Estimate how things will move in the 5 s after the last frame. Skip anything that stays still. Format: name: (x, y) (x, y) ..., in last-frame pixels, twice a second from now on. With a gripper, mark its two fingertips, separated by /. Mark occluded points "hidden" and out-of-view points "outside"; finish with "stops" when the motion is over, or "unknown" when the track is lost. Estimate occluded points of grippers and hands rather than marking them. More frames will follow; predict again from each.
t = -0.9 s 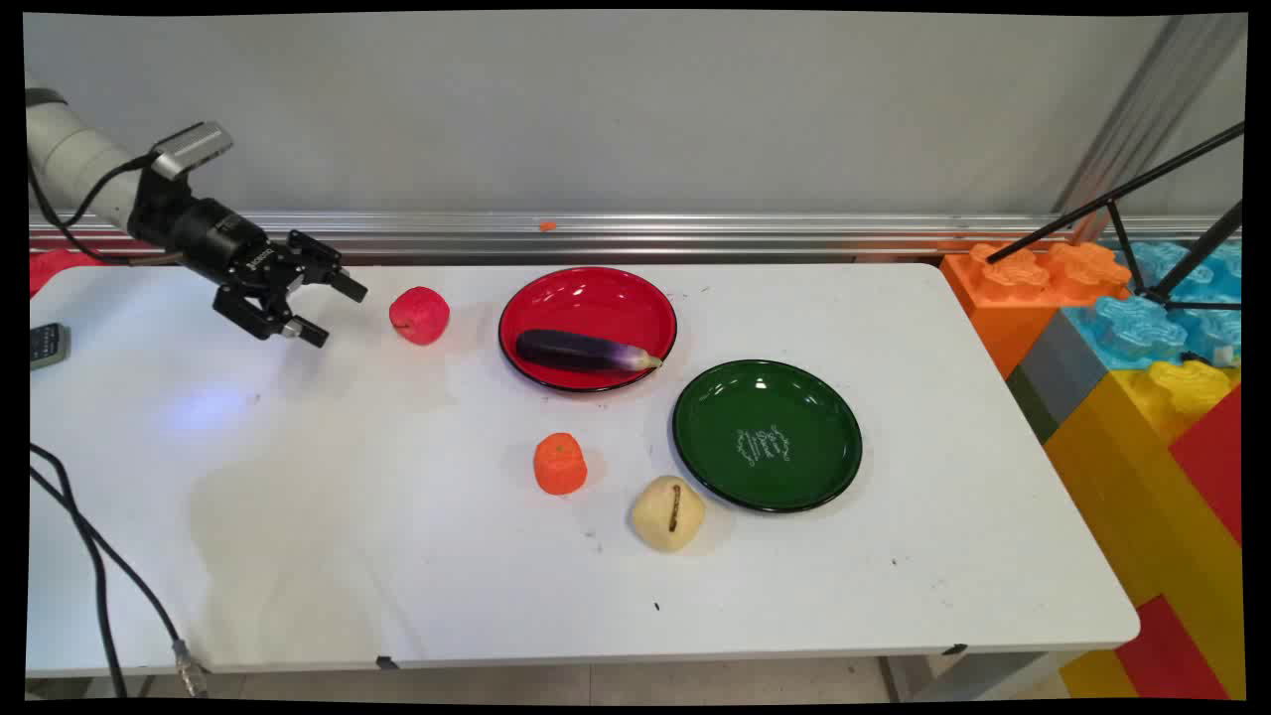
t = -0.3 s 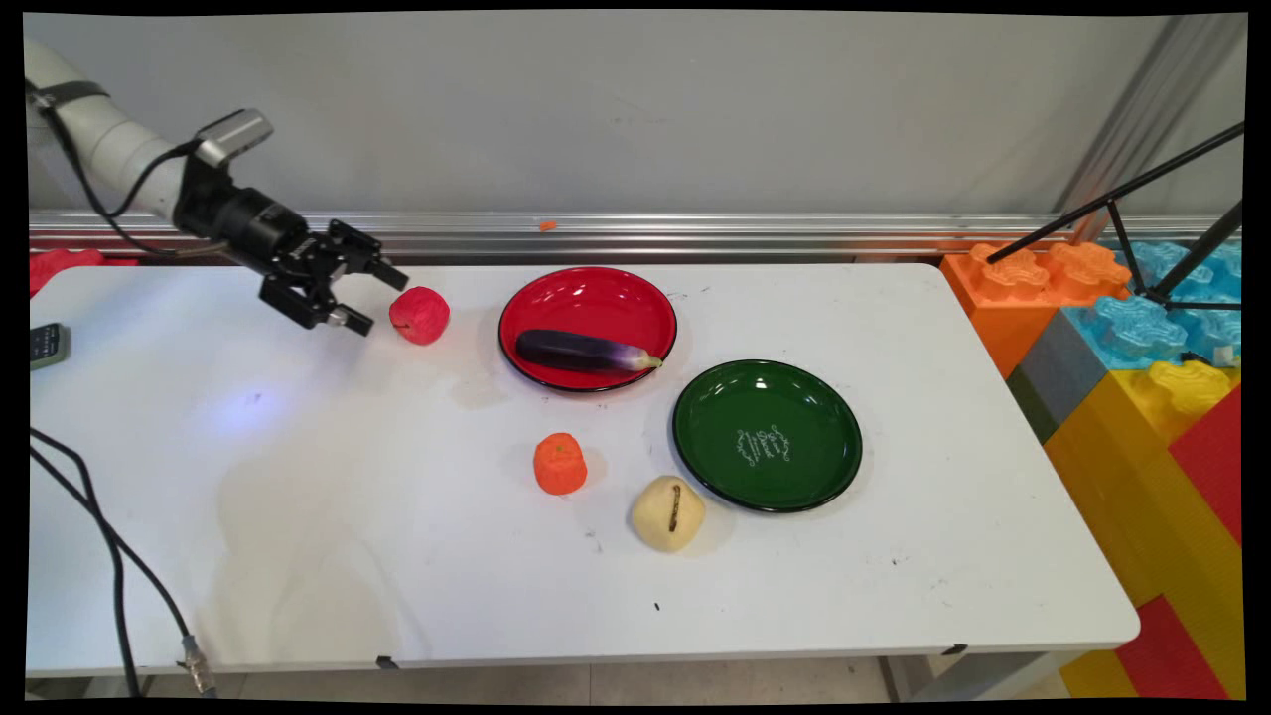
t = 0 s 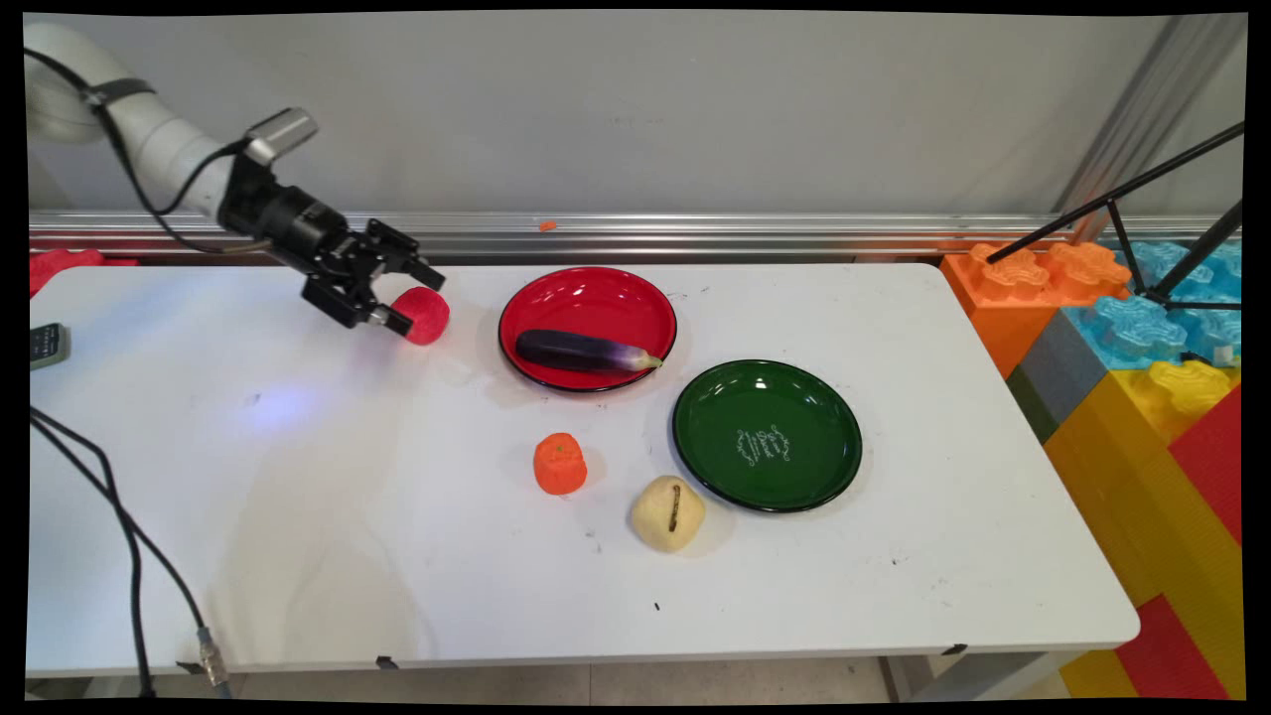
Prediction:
purple eggplant: (584, 353) (584, 353) (584, 353) (584, 353) (584, 353) (584, 353) (584, 353) (584, 350) (584, 345) (571, 349) (522, 381)
black robot gripper: (407, 328)/(441, 284) (464, 326)/(490, 282) (495, 331)/(521, 289) (512, 338)/(542, 301) (530, 346)/(564, 312) (543, 353)/(575, 321) (557, 359)/(583, 332) (562, 356)/(576, 334) (559, 353)/(571, 331) (540, 355)/(555, 332) (487, 387)/(508, 360)

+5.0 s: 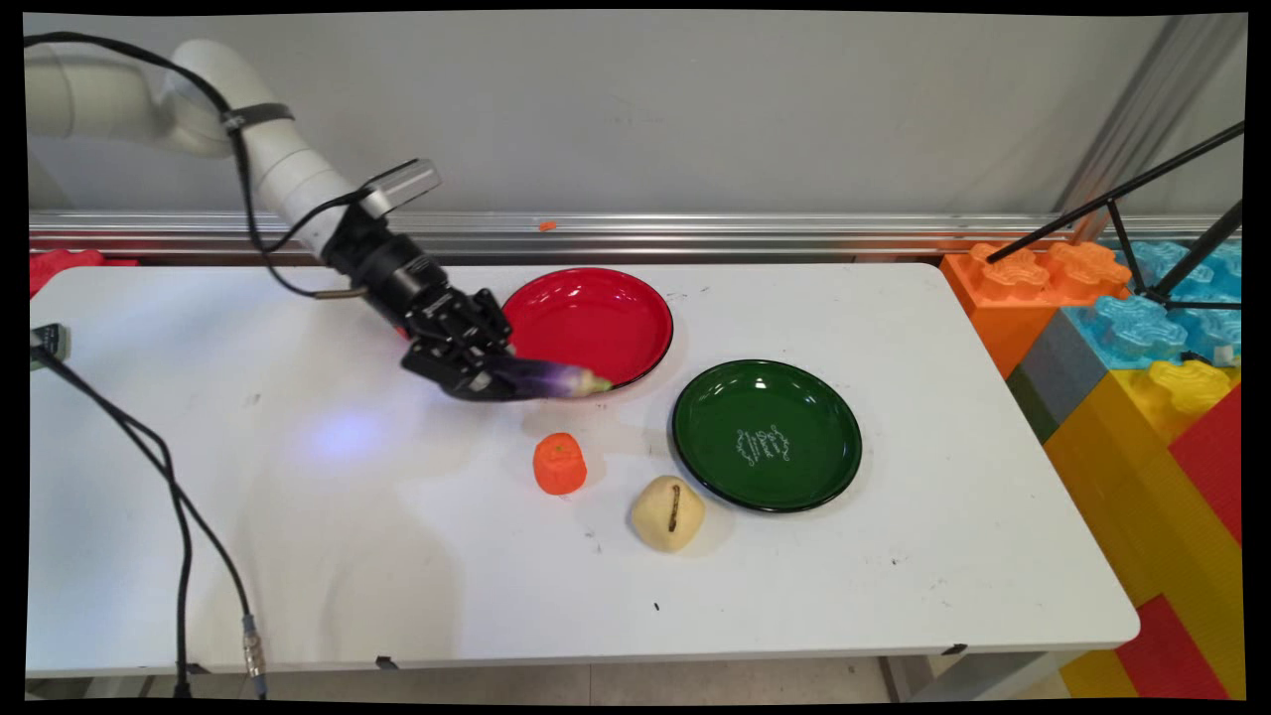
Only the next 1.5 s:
purple eggplant: (522, 381) (480, 422) (463, 458) (448, 494)
black robot gripper: (487, 387)/(508, 360) (440, 426)/(466, 397) (422, 460)/(451, 431) (407, 493)/(439, 465)

